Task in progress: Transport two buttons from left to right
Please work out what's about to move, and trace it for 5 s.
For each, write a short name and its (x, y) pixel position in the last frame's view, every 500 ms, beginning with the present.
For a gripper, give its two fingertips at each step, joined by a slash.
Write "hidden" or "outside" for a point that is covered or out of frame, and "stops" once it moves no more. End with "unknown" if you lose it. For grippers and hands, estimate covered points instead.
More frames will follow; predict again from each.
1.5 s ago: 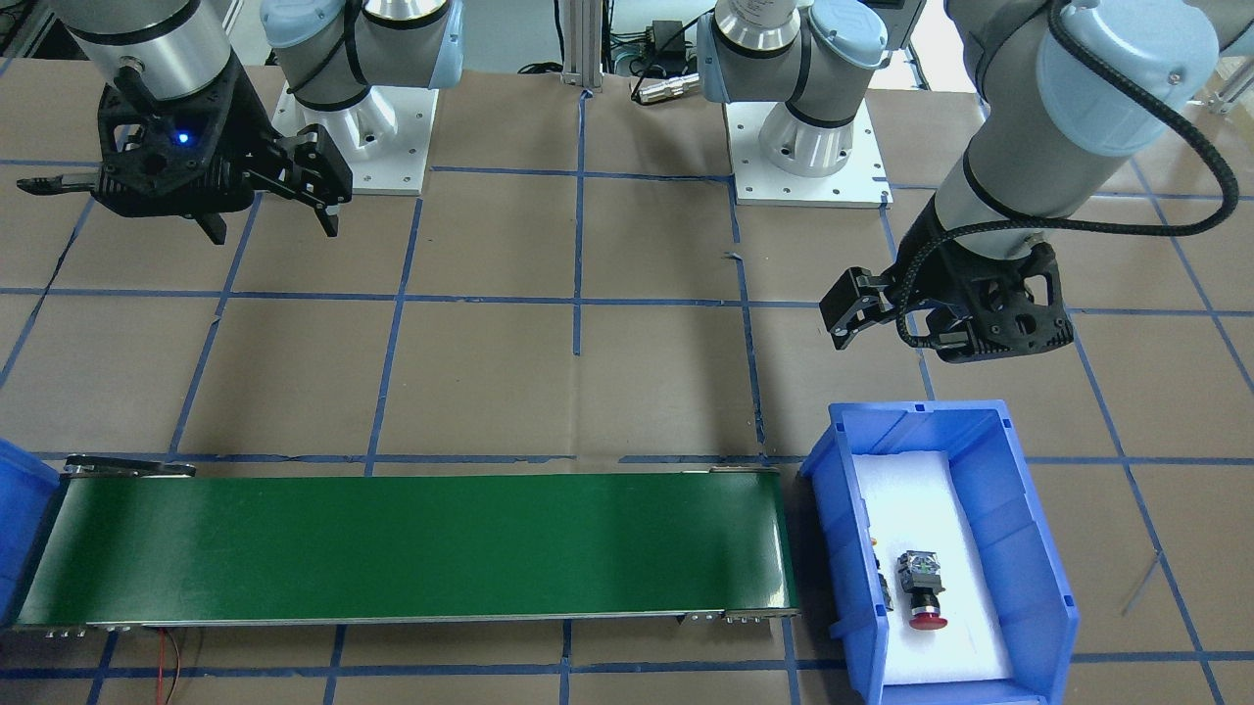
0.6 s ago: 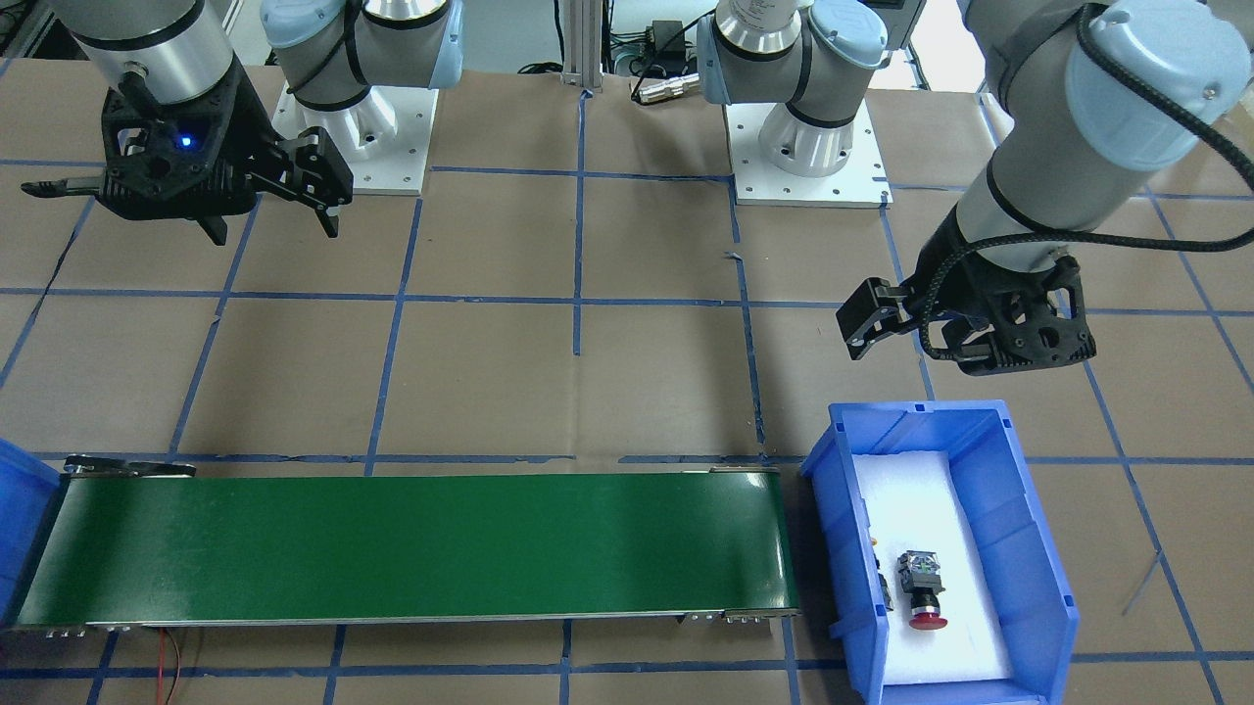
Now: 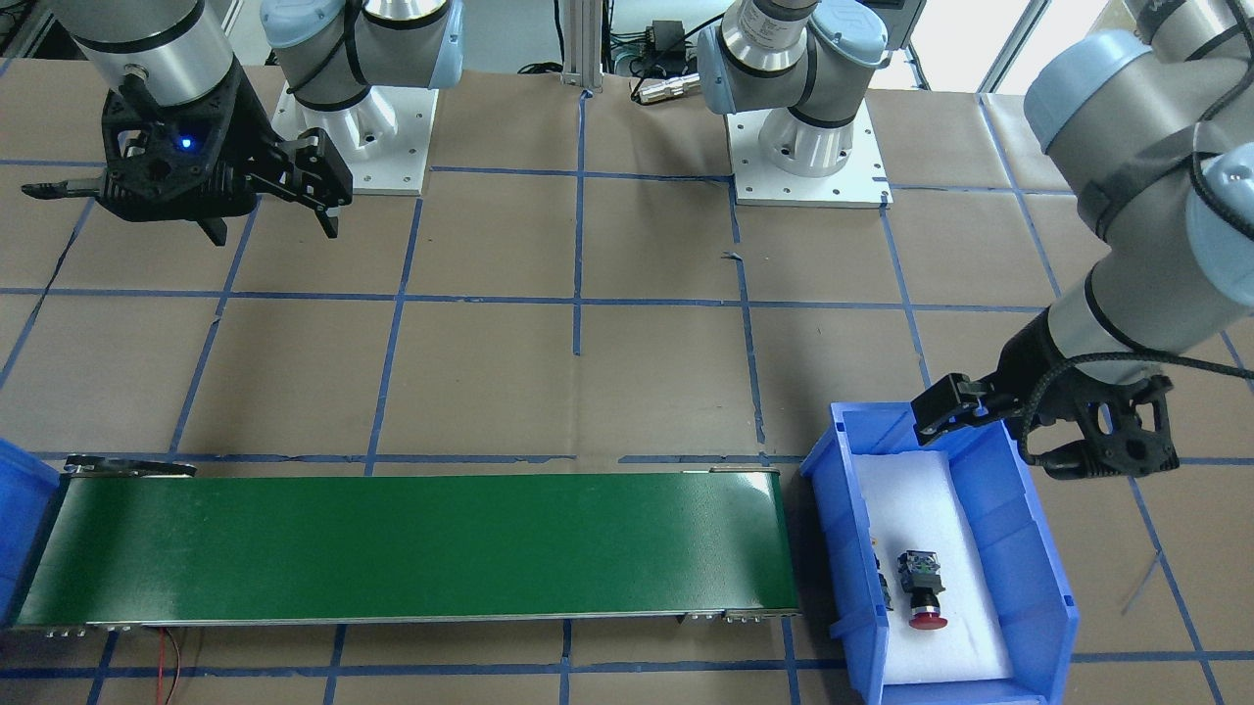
red push button: (921, 587) (921, 587) (921, 587) (921, 587) (921, 587) (925, 587) (942, 587) (959, 587) (904, 582) (821, 574) (749, 566)
robot's left gripper: (1004, 431)/(921, 437) (999, 530)/(922, 537) (966, 563)/(911, 567) (959, 570)/(904, 574) (951, 574)/(897, 578) (939, 573)/(889, 577) (931, 577)/(900, 580) (952, 576)/(919, 578) (1005, 523)/(967, 525) (884, 504)/(844, 510) (759, 544)/(722, 548)

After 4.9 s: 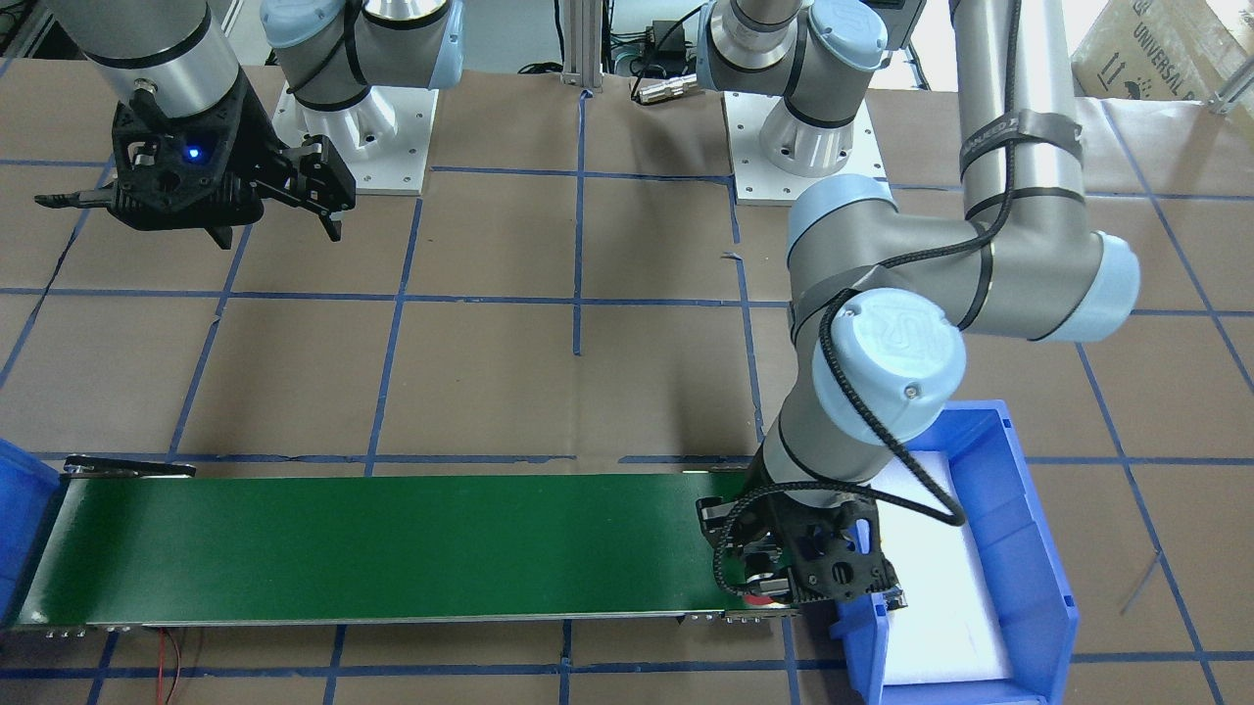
red push button: (754, 568) (730, 558) (706, 548) (687, 542) (674, 542) (661, 542) (648, 542) (635, 542) (625, 543) (615, 544) (601, 544)
robot's left gripper: (775, 540)/(738, 546) (733, 536)/(698, 540) (725, 522)/(689, 527) (783, 532)/(702, 543) (914, 569)/(826, 569) (993, 585)/(904, 561) (1007, 596)/(923, 544) (1005, 609)/(933, 540) (962, 623)/(903, 550) (939, 619)/(882, 549) (930, 612)/(874, 543)

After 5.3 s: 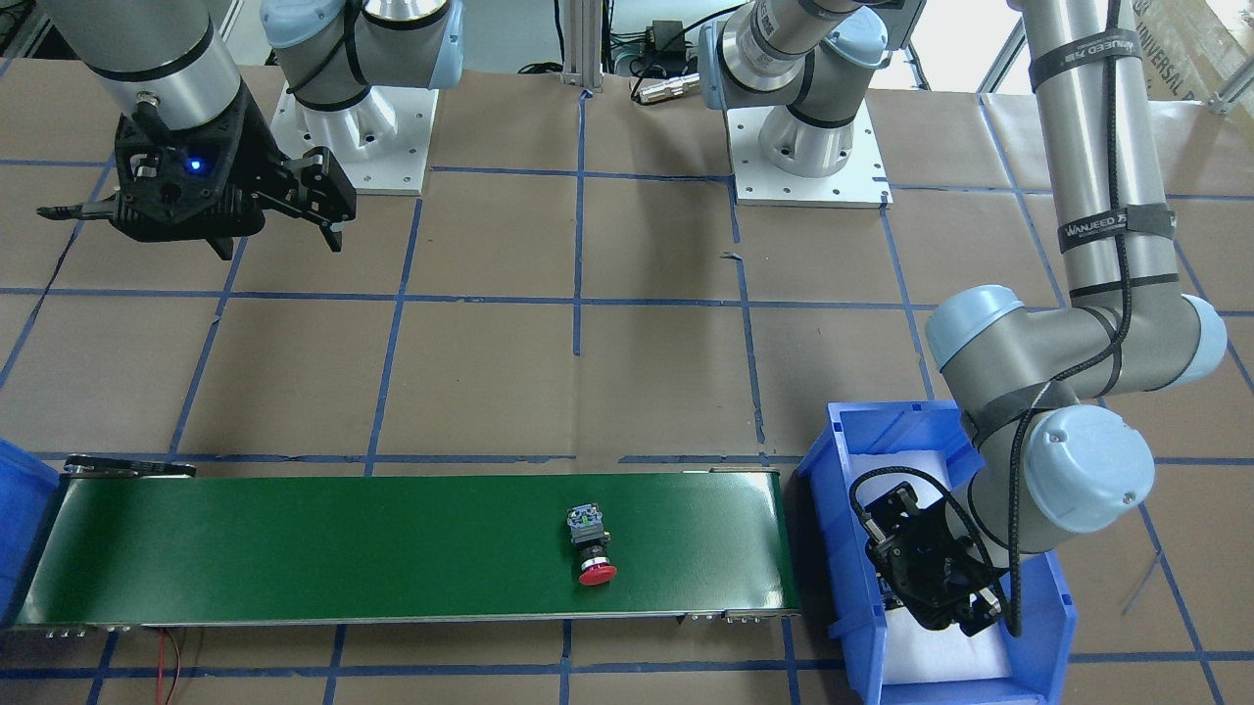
red push button: (590, 544) (577, 544) (564, 544) (550, 544) (537, 544) (525, 544) (512, 545) (503, 546) (493, 547) (479, 547) (465, 548)
robot's left gripper: (930, 609)/(875, 541) (935, 606)/(886, 540) (934, 605)/(888, 539) (922, 597)/(877, 528) (908, 594)/(871, 527) (902, 597)/(863, 527) (907, 599)/(866, 526) (909, 603)/(867, 530) (909, 606)/(867, 532) (905, 608)/(863, 535) (895, 606)/(857, 540)
robot's right gripper: (337, 245)/(238, 253) (312, 262)/(211, 273) (272, 324)/(171, 331) (322, 374)/(226, 386) (388, 446)/(294, 463) (411, 494)/(319, 515) (454, 512)/(365, 535) (476, 518)/(390, 542) (495, 510)/(412, 536) (506, 508)/(424, 533) (502, 509)/(423, 530)

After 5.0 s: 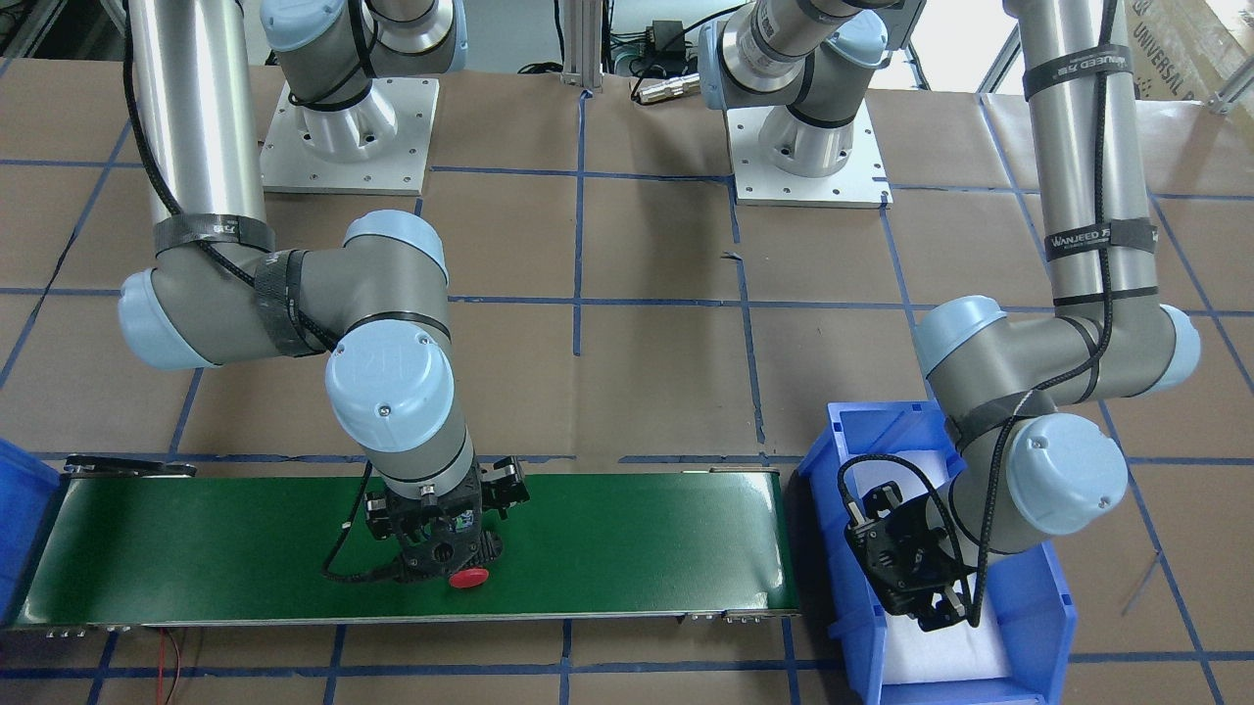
red push button: (464, 548) (454, 550) (379, 553) (296, 555) (165, 543) (8, 524) hidden hidden hidden hidden hidden
yellow push button: hidden hidden hidden (956, 499) (920, 476) (864, 440) (803, 483) (742, 530) (714, 540) (698, 537) (683, 535)
robot's left gripper: (894, 606)/(858, 541) (897, 604)/(862, 543) (915, 603)/(878, 542) (967, 561)/(921, 497) (986, 482)/(926, 422) (884, 464)/(820, 412) (807, 518)/(746, 474) (771, 550)/(711, 510) (762, 556)/(698, 514) (784, 561)/(709, 514) (857, 540)/(773, 495)
robot's right gripper: (501, 509)/(422, 530) (482, 510)/(413, 526) (450, 512)/(414, 520) (359, 521)/(320, 529) (178, 506)/(134, 517) (19, 481)/outside outside outside outside outside outside

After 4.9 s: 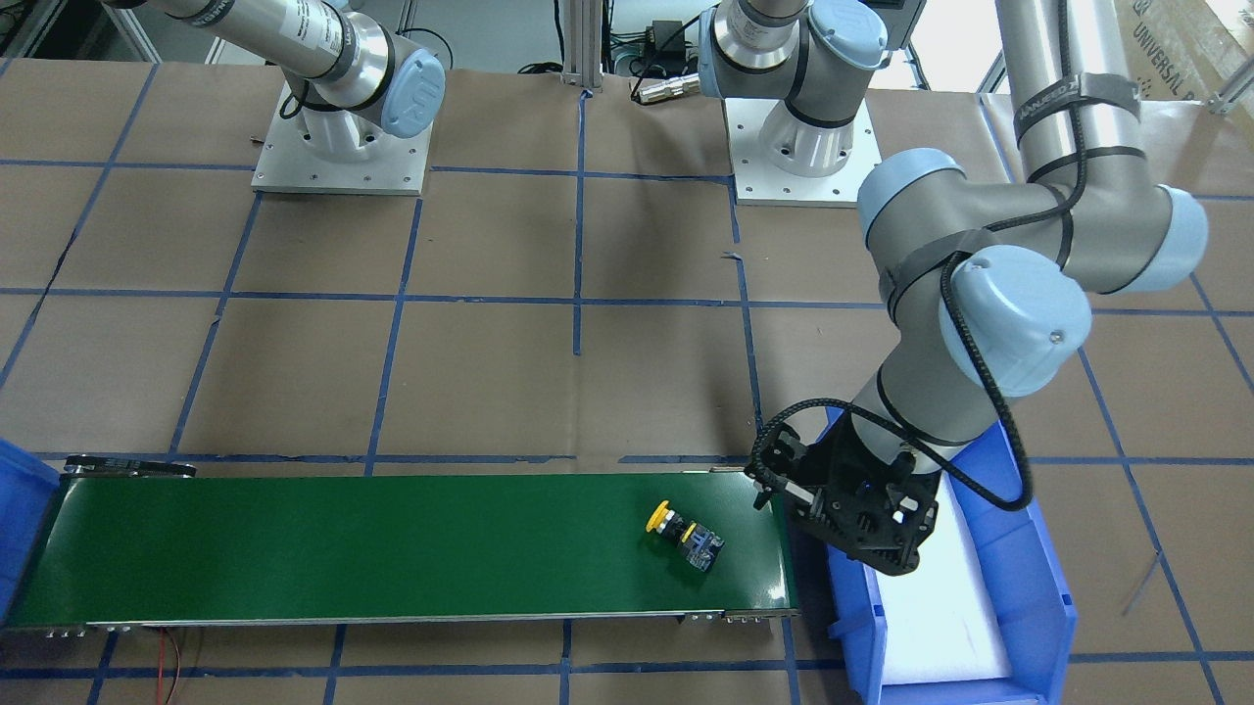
yellow push button: (686, 535) (674, 535) (662, 536) (650, 537) (637, 537) (625, 537) (613, 537) (600, 537) (586, 537) (573, 537) (561, 537)
robot's left gripper: (840, 550)/(757, 505) (908, 471)/(820, 430) (996, 377)/(904, 344) (987, 331)/(900, 310) (988, 290)/(903, 293) (978, 282)/(890, 296) (977, 300)/(888, 317) (975, 303)/(887, 320) (975, 328)/(882, 333) (973, 347)/(879, 342) (972, 312)/(874, 305)
robot's right gripper: outside outside outside outside outside outside outside (36, 488)/outside (158, 468)/(37, 492) (267, 444)/(153, 469) (332, 418)/(226, 448)

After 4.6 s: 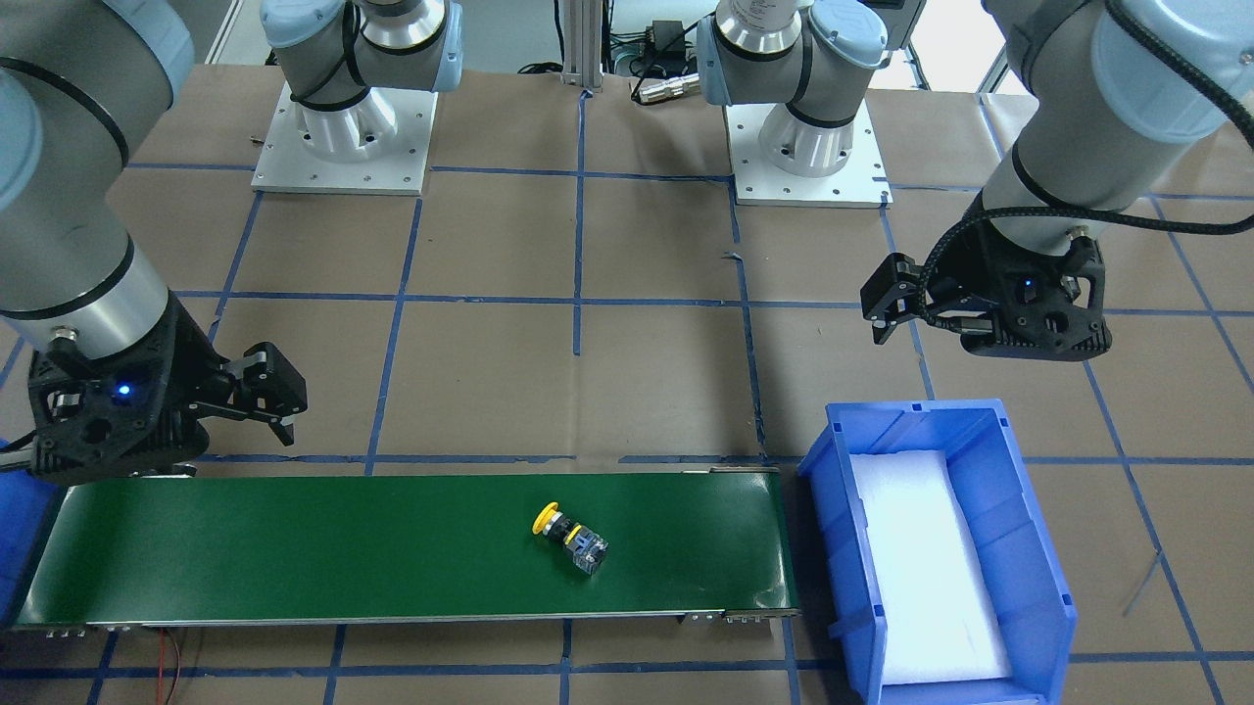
yellow push button: (570, 537) (558, 537) (545, 537) (533, 537) (523, 538) (513, 540) hidden hidden hidden hidden hidden
robot's left gripper: (974, 343)/(879, 338) (971, 301)/(872, 295) (960, 264)/(862, 258) (904, 207)/(816, 199) (886, 203)/(800, 192) (896, 206)/(810, 197) (952, 191)/(861, 192) (955, 188)/(863, 190) (948, 188)/(857, 191) (938, 199)/(848, 199) (934, 196)/(845, 196)
robot's right gripper: (284, 437)/(172, 463) (346, 415)/(241, 447) (369, 408)/(270, 446) (428, 427)/(338, 470) (462, 477)/(378, 522) (486, 506)/(405, 550) (517, 525)/(438, 568) (519, 528)/(443, 571) (511, 528)/(442, 569) (482, 531)/(449, 551) (439, 532)/(411, 547)

